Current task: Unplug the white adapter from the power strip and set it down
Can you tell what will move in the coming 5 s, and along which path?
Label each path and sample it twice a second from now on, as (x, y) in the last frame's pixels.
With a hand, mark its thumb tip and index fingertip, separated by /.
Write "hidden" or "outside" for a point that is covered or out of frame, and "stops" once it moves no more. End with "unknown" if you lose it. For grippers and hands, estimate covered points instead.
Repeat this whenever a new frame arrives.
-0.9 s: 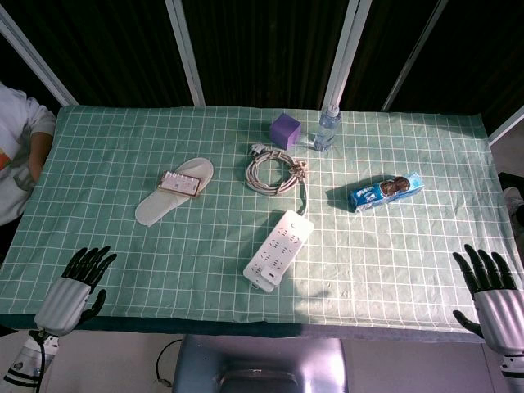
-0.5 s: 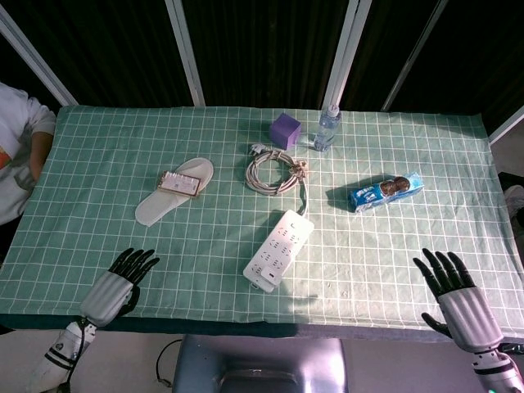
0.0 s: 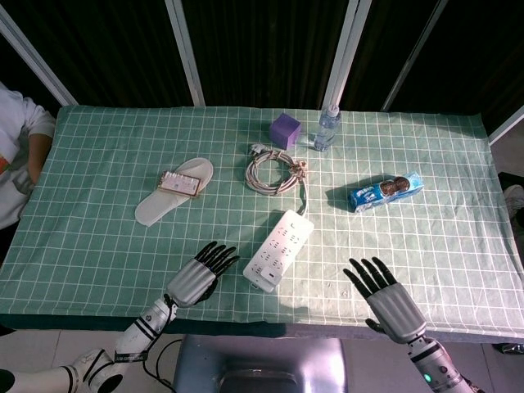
left robot hand: (215, 280)/(239, 257) (232, 284)/(254, 263) (239, 286)/(262, 266) (240, 287)/(263, 267) (240, 287)/(263, 267) (240, 287)/(263, 267) (240, 287)/(263, 267) (240, 287)/(263, 267) (240, 287)/(263, 267) stops
right robot hand: (366, 320)/(343, 269) (361, 321)/(337, 270) (348, 323)/(320, 275) (313, 316)/(283, 278) (286, 302)/(259, 271) (277, 291)/(255, 261) (270, 290)/(253, 269) (268, 287)/(254, 269) stops

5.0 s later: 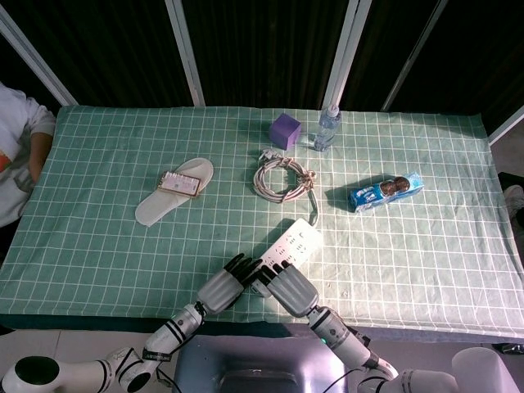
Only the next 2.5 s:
left robot hand: (243, 289)/(266, 270) (244, 290)/(267, 270) (242, 289)/(265, 269) (243, 287)/(266, 265) (242, 287)/(266, 261) (141, 279)/(152, 245)
right robot hand: (269, 289)/(256, 273) (273, 284)/(259, 269) (333, 272)/(321, 254) (370, 262)/(363, 250) (368, 265)/(355, 245) (457, 296)/(457, 237)

